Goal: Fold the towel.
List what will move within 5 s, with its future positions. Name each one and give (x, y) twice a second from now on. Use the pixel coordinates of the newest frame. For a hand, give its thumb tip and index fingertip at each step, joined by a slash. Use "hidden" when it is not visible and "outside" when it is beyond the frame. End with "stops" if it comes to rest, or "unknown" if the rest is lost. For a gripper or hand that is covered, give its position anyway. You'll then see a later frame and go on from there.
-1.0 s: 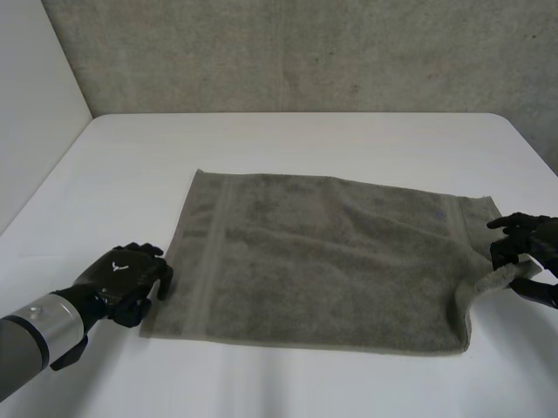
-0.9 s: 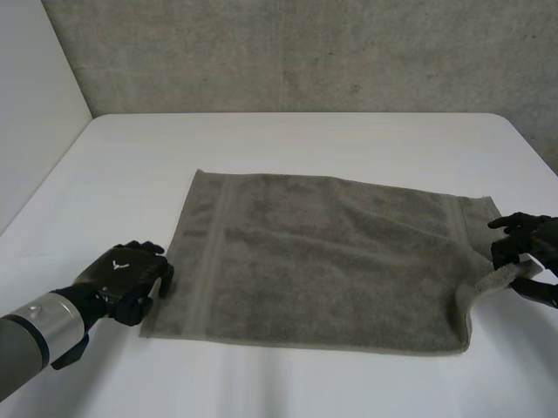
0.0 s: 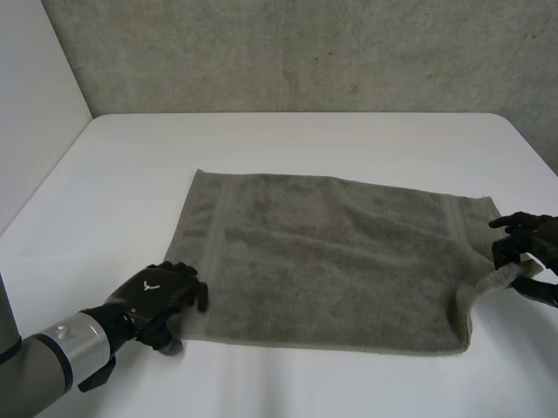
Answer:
gray towel: (327, 263) (327, 263) (327, 263) (327, 263) (328, 263) (328, 262) (333, 261) (340, 259) (347, 257) (346, 244) (345, 233)
left robot hand: (175, 349)/(202, 309) (179, 358)/(210, 309) (184, 338)/(209, 304) (193, 330)/(207, 314) (198, 326)/(212, 310) (200, 323)/(219, 303) (197, 311)/(216, 290) (190, 292)/(208, 274) (183, 273)/(199, 257) (195, 237)/(208, 223) (204, 208)/(214, 194)
right robot hand: (514, 283)/(499, 267) (513, 283)/(499, 267) (513, 284)/(498, 267) (512, 285)/(497, 268) (511, 285)/(497, 268) (511, 285)/(496, 268) (521, 273)/(506, 256) (537, 254)/(521, 237) (553, 235)/(537, 217) (518, 203)/(506, 186) (489, 180)/(480, 164)

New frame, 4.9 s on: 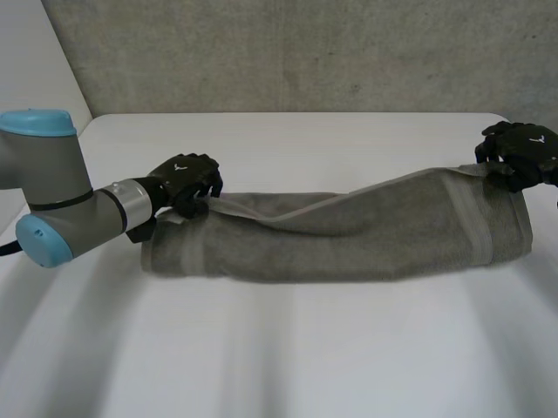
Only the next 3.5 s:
gray towel: (345, 233) (343, 231) (337, 233) (337, 233) (337, 233) (329, 235) (319, 238) (310, 241)
left robot hand: (204, 209)/(214, 195) (202, 202)/(212, 189) (198, 207)/(221, 145) (184, 240)/(211, 176) (169, 274)/(202, 207) (175, 278)/(208, 209) (186, 274)/(218, 204) (197, 271)/(228, 199)
right robot hand: (490, 178)/(481, 162) (484, 189)/(475, 173) (505, 201)/(491, 136) (505, 229)/(490, 188) (506, 257)/(490, 240) (475, 262)/(453, 236) (438, 261)/(406, 219) (400, 260)/(360, 201)

